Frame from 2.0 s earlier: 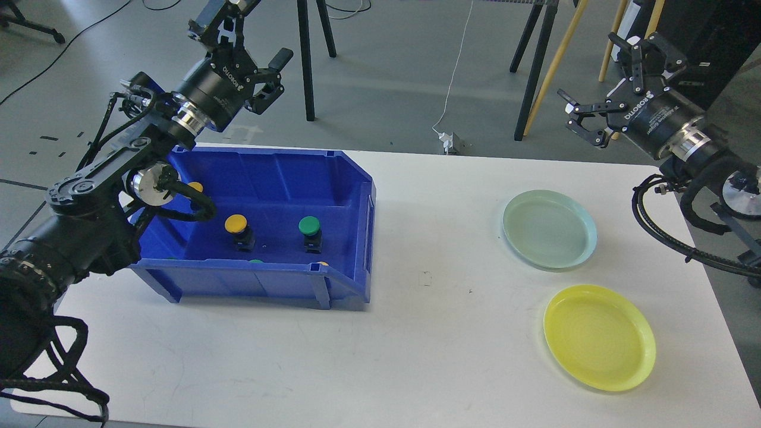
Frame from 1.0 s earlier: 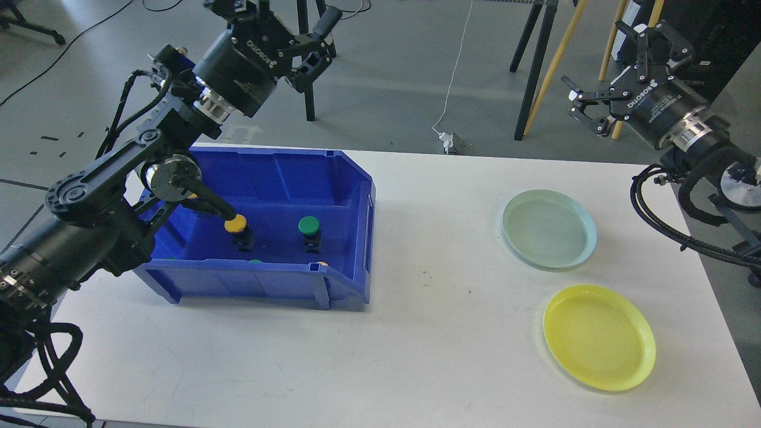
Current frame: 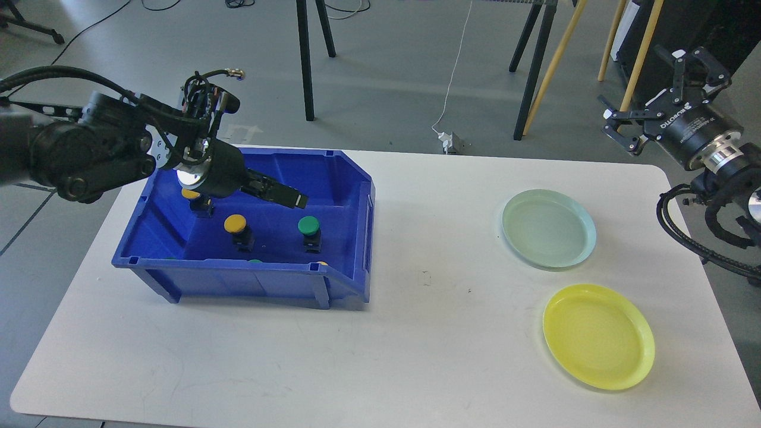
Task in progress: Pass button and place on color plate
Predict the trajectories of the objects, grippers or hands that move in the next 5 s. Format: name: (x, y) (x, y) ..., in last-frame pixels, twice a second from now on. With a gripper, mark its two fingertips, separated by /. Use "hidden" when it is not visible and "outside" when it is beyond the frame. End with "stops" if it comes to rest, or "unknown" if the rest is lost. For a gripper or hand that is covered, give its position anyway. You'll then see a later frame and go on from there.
yellow push button: (239, 233) (239, 233) (239, 233) (239, 233) (239, 233) (238, 233) (264, 191) (383, 130) (520, 130) stops
robot's left gripper: (294, 200)/(258, 188) (265, 214)/(228, 199) (249, 226)/(211, 213) (237, 230)/(202, 219) (234, 229)/(209, 221) (229, 227)/(220, 224) (246, 194)/(244, 193) (388, 119)/(387, 122) (494, 136)/(493, 139) (494, 132)/(493, 135) (496, 130)/(494, 133)
robot's right gripper: (656, 48)/(603, 94) (664, 52)/(611, 97) (661, 59)/(609, 104) (659, 63)/(607, 107) (656, 68)/(605, 112) (656, 72)/(605, 115) (657, 74)/(606, 117) (636, 56)/(588, 107) (587, 76)/(552, 134) (579, 79)/(541, 143) (574, 91)/(537, 157)

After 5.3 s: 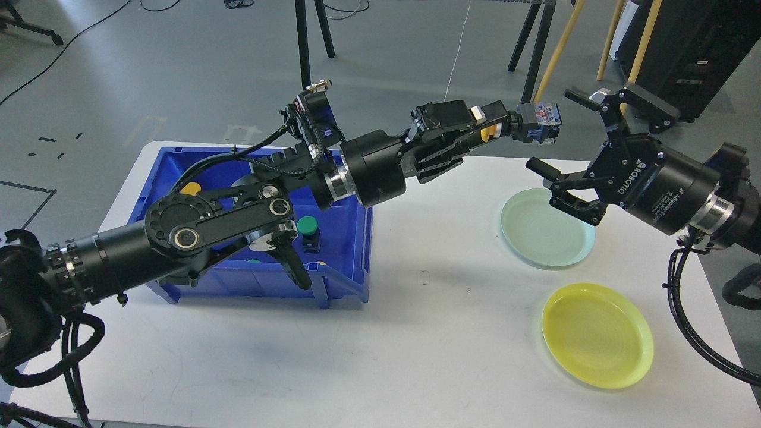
yellow push button: (520, 124) (517, 124) (515, 128) (517, 131) (549, 190) (584, 253) (609, 306) (599, 306) stops
robot's left gripper: (496, 129)/(494, 133) (494, 129)/(492, 132) (494, 129)/(492, 133) (499, 119)/(487, 149) (494, 111)/(483, 145) (495, 111)/(483, 146) (359, 102)/(341, 122) (235, 219)/(206, 209) (266, 208)/(239, 191) (299, 209)/(273, 189) (300, 223)/(274, 204)
robot's right gripper: (566, 93)/(530, 158) (542, 89)/(512, 151) (511, 121)/(511, 121) (512, 124)/(512, 125) (546, 163)/(546, 163) (619, 292)/(619, 292) (611, 277)/(623, 320) (622, 174)/(600, 225) (651, 106)/(604, 159) (654, 109)/(607, 161) (650, 114)/(604, 165)

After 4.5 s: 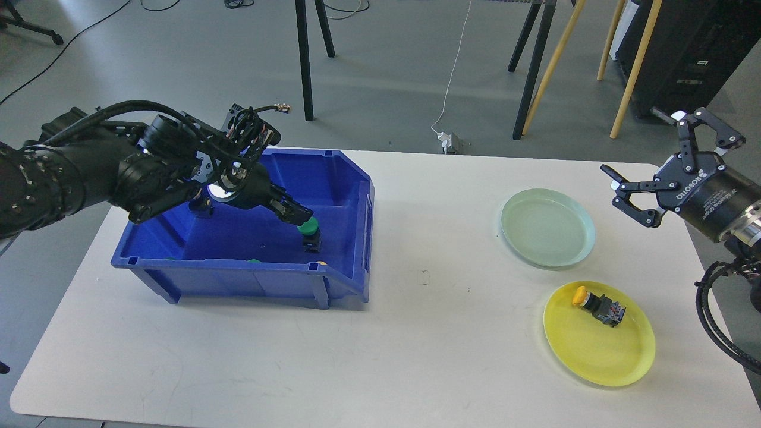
green push button: (310, 234) (310, 234) (310, 233) (309, 233) (308, 233) (308, 233) (309, 232) (308, 231) (299, 224) (344, 142) (422, 61)
robot's left gripper: (299, 211)/(273, 191) (301, 224)/(275, 205) (298, 232)/(272, 213) (299, 236)/(274, 218) (305, 236)/(280, 220) (304, 238)/(279, 223) (305, 232)/(280, 218) (305, 231)/(290, 223) (297, 226)/(294, 225) (265, 149)/(263, 148) (409, 63)/(407, 66)
robot's right gripper: (654, 110)/(607, 161) (650, 114)/(604, 166) (649, 116)/(603, 168) (648, 119)/(603, 170) (647, 124)/(602, 175) (648, 125)/(603, 176) (647, 126)/(603, 176) (649, 127)/(605, 177) (648, 130)/(604, 179) (648, 128)/(603, 177) (642, 120)/(604, 174)

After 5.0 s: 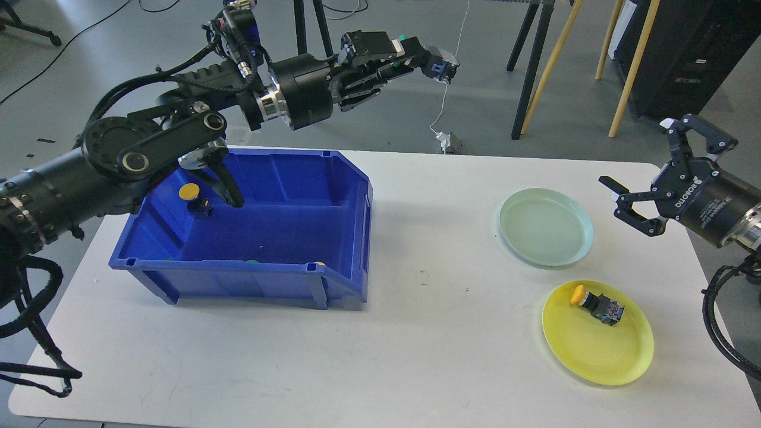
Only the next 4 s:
green push button: (427, 59) (460, 65) (492, 71) (498, 72) (497, 76) (533, 95) (584, 165) (575, 209) (548, 215)
robot's left gripper: (412, 64)/(410, 67) (453, 71)/(452, 74) (478, 78)/(477, 81) (480, 78)/(478, 82) (480, 78)/(477, 84) (486, 63)/(472, 95) stops
robot's right gripper: (641, 120)/(603, 174) (589, 115)/(564, 172) (549, 60)/(525, 125) (510, 55)/(491, 111) (493, 76)/(493, 76) (509, 79)/(509, 80) (610, 168)/(610, 168) (592, 186)/(586, 231) (609, 137)/(590, 184)

